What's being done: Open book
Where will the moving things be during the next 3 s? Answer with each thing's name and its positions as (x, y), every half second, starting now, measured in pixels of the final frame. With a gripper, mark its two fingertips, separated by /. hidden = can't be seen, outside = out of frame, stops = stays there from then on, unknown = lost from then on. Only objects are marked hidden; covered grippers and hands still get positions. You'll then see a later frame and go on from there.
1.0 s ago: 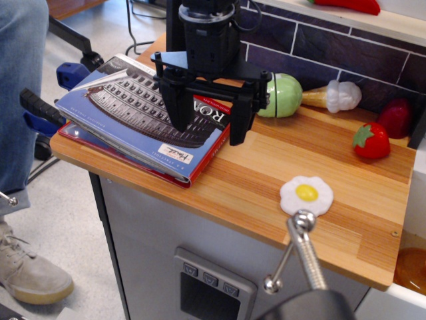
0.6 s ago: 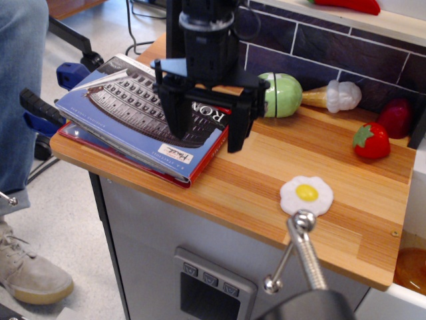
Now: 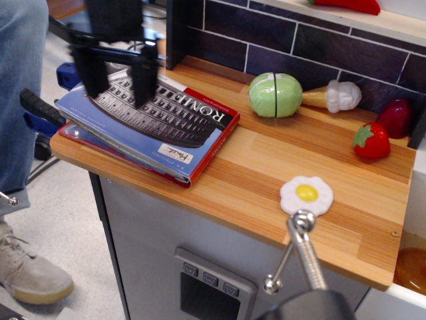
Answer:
blue and red Rome book: (148, 120) (148, 120) (148, 120) (148, 120) (149, 119) (161, 114) (173, 110)
black robot gripper: (96, 96)/(142, 107) (50, 90)/(89, 100) (51, 95)/(87, 103) (63, 102)/(99, 109) (65, 99)/(102, 105) (134, 72)/(179, 77) (203, 44)/(256, 49)

